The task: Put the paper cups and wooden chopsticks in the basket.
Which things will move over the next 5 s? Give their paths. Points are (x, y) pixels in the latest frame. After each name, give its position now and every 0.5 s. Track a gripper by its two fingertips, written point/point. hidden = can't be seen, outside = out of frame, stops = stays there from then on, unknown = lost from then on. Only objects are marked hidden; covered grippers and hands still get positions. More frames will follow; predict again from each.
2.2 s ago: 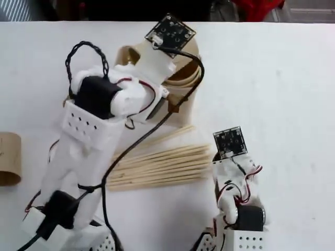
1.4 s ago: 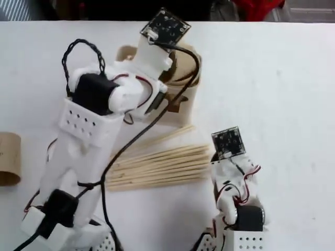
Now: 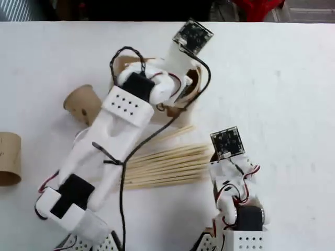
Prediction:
brown paper cup: (7, 158) (7, 158) (7, 158) (8, 155) (9, 145) (10, 136) hidden hidden hidden (167, 41) (160, 42)
left gripper: (172, 72)/(184, 82) (133, 52)/(152, 65) outside (1, 161)/(10, 164) (3, 153)/(15, 154) (5, 145)/(20, 144) (4, 136)/(16, 134) (16, 120)/(24, 119) (94, 78)/(103, 83) (154, 44)/(164, 53) (144, 44)/(154, 54)

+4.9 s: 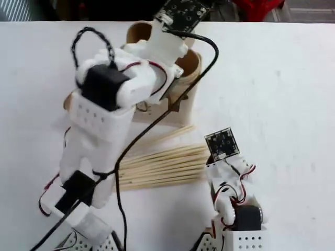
brown paper cup: (160, 40) (160, 53) (165, 53) (170, 53) (172, 49) (173, 46) (175, 53) (177, 60) (178, 64) stops
left gripper: (144, 42)/(153, 51) (145, 55)/(154, 64) (150, 54)/(160, 63) (154, 52)/(164, 61) (157, 45)/(168, 55) (153, 40)/(166, 51) (132, 39)/(149, 49) (111, 38)/(132, 47) (83, 62)/(106, 64) (60, 95)/(80, 90) (68, 98)/(82, 93)

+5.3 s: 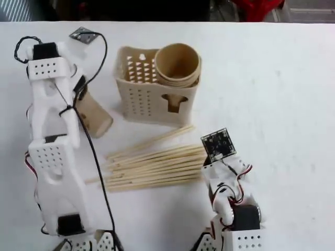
brown paper cup: (89, 112) (83, 96) (76, 76) (109, 60) (152, 46) (171, 45) (174, 54) (177, 61) stops
left gripper: (73, 100)/(83, 95) (67, 85)/(75, 85) (59, 67)/(68, 73) (93, 55)/(101, 62) (136, 45)/(145, 53) (151, 42)/(163, 51) (146, 45)/(163, 54) (131, 50)/(151, 58) (71, 64)/(92, 66) (43, 90)/(61, 87) (53, 116)/(64, 113)
right gripper: (208, 156)/(216, 154) (208, 156)/(216, 154) (208, 156)/(216, 154) (208, 157)/(215, 154) (207, 157)/(215, 154) (207, 157)/(215, 154) (207, 157)/(215, 154) (207, 157)/(215, 154) (207, 158)/(215, 155) (195, 159)/(202, 153) (170, 164)/(175, 151)

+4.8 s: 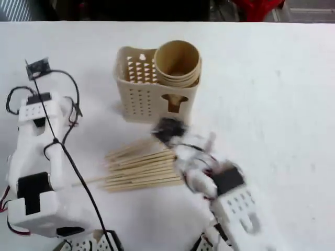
wooden chopstick: (159, 154) (159, 154) (161, 156) (161, 157) (164, 158) (163, 158) (162, 152) (161, 144) (160, 139) (163, 151) (164, 156)
wooden chopstick: (160, 158) (160, 158) (162, 158) (162, 158) (163, 158) (163, 158) (162, 154) (161, 148) (160, 143) (161, 149) (162, 152)
wooden chopstick: (150, 142) (150, 142) (150, 142) (152, 143) (165, 145) (173, 143) (176, 143) stops
left gripper: (53, 115)/(67, 112) (51, 118)/(61, 115) stops
right gripper: (177, 161)/(184, 151) (160, 168)/(162, 152) (162, 167)/(163, 153) (162, 159)/(164, 153) (167, 159)/(170, 153) (161, 158)/(163, 151) (160, 154)/(162, 148) (162, 148)/(164, 143) (164, 145)/(167, 140) (166, 155)/(170, 147) (165, 159)/(169, 150)

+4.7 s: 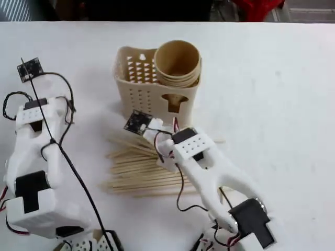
wooden chopstick: (164, 155) (164, 156) (165, 157) (166, 158) (167, 159) (168, 162) (169, 166) (170, 152) (165, 128) (154, 101) (144, 74)
wooden chopstick: (161, 152) (163, 153) (165, 153) (167, 154) (169, 155) (171, 158) (173, 161) stops
right gripper: (167, 159)/(171, 150) (164, 159)/(167, 151) (161, 158)/(164, 151) (161, 157)/(165, 148) (160, 156)/(165, 145) (161, 157)/(166, 147) (164, 160)/(167, 155) (164, 147)/(167, 143) (157, 121)/(163, 118) (146, 92)/(157, 89) (135, 63)/(151, 60)

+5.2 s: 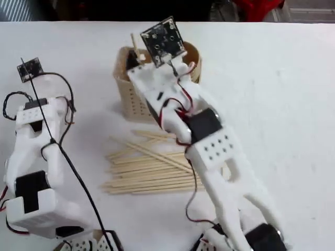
wooden chopstick: (140, 64) (132, 72) (132, 72) (132, 72) (132, 72) (132, 72) hidden hidden (133, 72) stops
wooden chopstick: (171, 163) (171, 163) (170, 161) (169, 158) (159, 128) (136, 61) (112, 36) (128, 66) (127, 69) stops
right gripper: (130, 51)/(149, 48) (146, 146)/(153, 131) (153, 154)/(157, 143) (159, 155)/(161, 150) (147, 119)/(151, 114) (122, 49)/(130, 43) (97, 20)/(107, 16) (109, 44)/(134, 38) (142, 140)/(150, 124) (154, 160)/(158, 145) (158, 158)/(160, 149)

